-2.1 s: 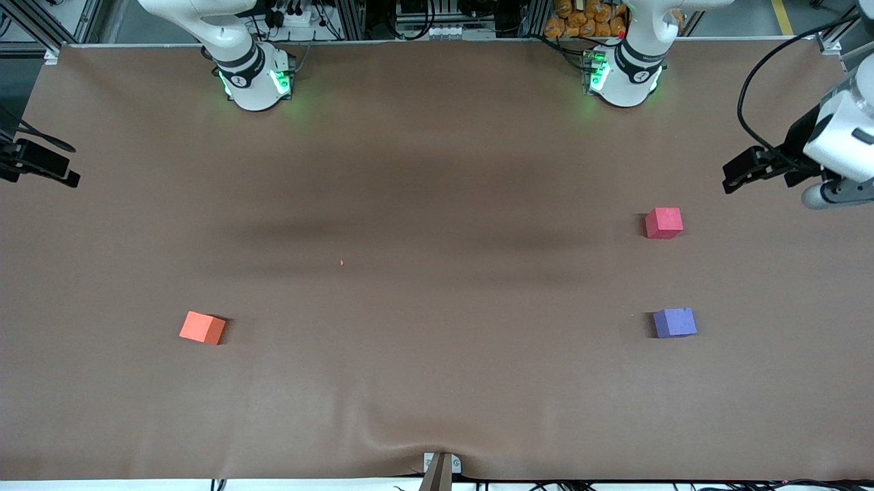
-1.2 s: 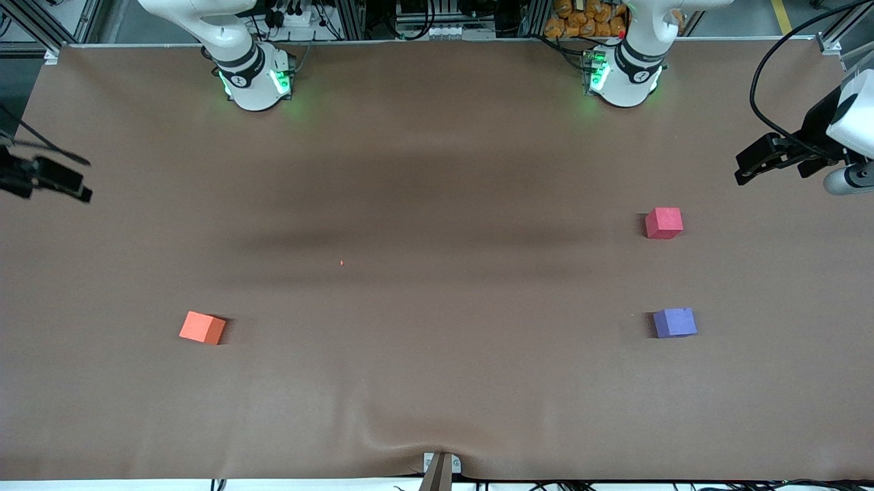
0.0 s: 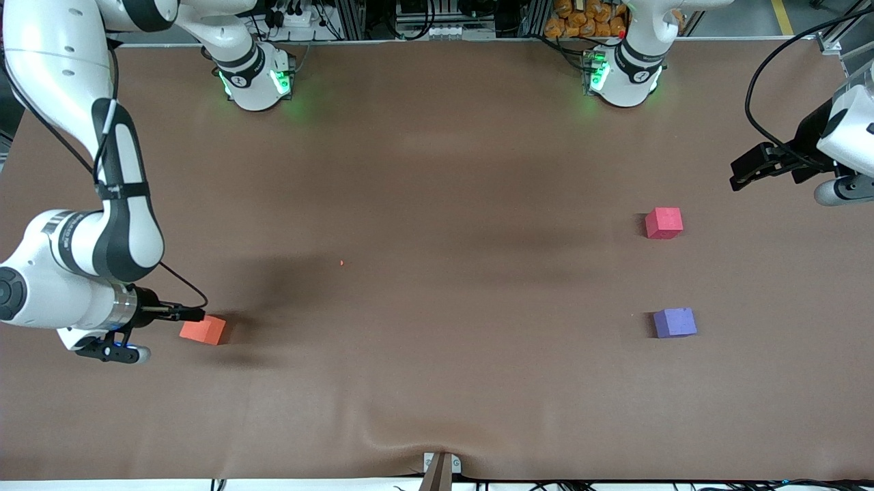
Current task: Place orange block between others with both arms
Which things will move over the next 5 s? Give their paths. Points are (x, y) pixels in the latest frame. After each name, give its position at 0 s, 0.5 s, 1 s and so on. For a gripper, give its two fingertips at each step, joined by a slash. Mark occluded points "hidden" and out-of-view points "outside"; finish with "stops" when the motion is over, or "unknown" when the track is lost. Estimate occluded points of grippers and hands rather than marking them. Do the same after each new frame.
orange block: (202, 327) (202, 327) (202, 327) (205, 329) (276, 310) (353, 289) (421, 271) (452, 262) stops
robot's left gripper: (735, 186)/(792, 179) (735, 187)/(792, 179) (734, 187)/(791, 180) (733, 188)/(789, 181) (733, 189)/(789, 181) (734, 189)/(790, 181) (735, 189)/(791, 181) (741, 189)/(797, 182) (741, 189)/(797, 182) (736, 193)/(792, 185) (718, 203)/(772, 197)
robot's right gripper: (164, 310)/(200, 315) (171, 324)/(204, 332) (181, 322)/(213, 330) (191, 327)/(213, 333) (208, 337)/(228, 339) (328, 304)/(351, 300) (413, 269)/(435, 266) (442, 259)/(466, 258) (437, 258)/(472, 259) (396, 266)/(435, 267) (285, 249)/(329, 255)

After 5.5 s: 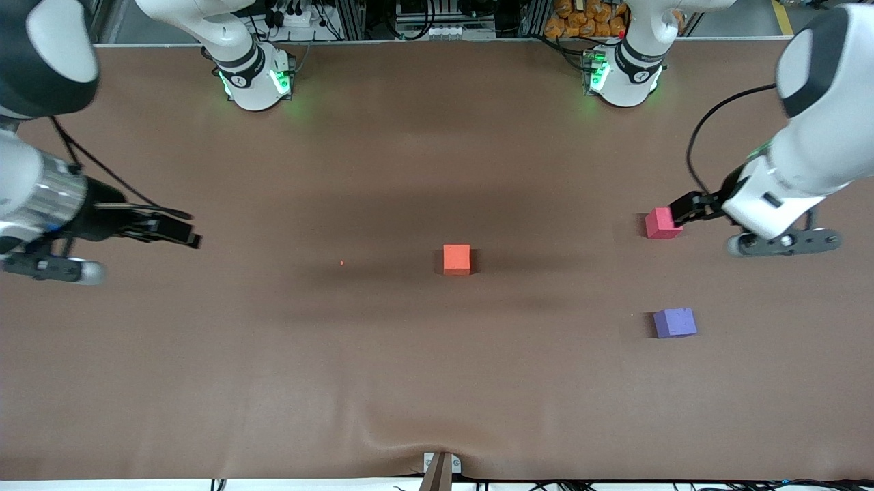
orange block: (456, 259) (456, 259) (456, 259) (456, 259) (456, 259) (458, 260) (464, 265) hidden hidden hidden (679, 281)
robot's left gripper: (675, 224)/(728, 220) (593, 253)/(640, 248) (475, 270)/(517, 266) (437, 262)/(475, 261) (441, 259)/(477, 259) (442, 256)/(475, 255) (457, 266)/(479, 265) (549, 282)/(575, 277) (651, 271)/(676, 267) (660, 273)/(684, 272) (667, 277)/(689, 277)
robot's right gripper: (153, 237)/(197, 242) (69, 230)/(115, 237) (25, 216)/(77, 219) (26, 229)/(79, 231) (53, 223)/(104, 224) (58, 209)/(108, 210) (69, 211)/(120, 210) (74, 212)/(125, 210) (80, 218)/(131, 216) (92, 236)/(142, 234) (89, 237)/(140, 235)

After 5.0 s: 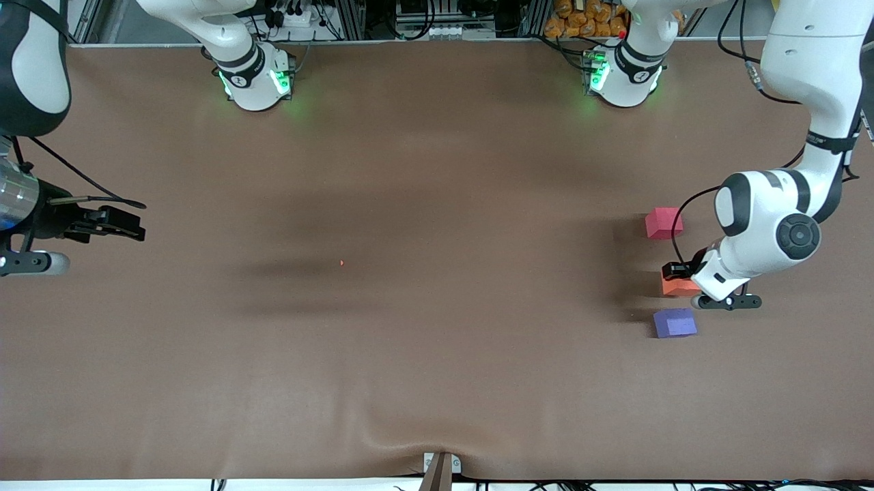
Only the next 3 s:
robot's left gripper: (668, 277)/(690, 276) (658, 277)/(680, 276) (653, 276)/(687, 276) (687, 281)/(727, 280) (765, 265)/(818, 262) (769, 206)/(829, 206) (725, 161)/(783, 163)
robot's right gripper: (90, 237)/(141, 235) (68, 198)/(121, 196) (62, 196)/(117, 193) (59, 197)/(114, 194) (57, 197)/(112, 194) (45, 185)/(101, 185) (39, 145)/(95, 147)

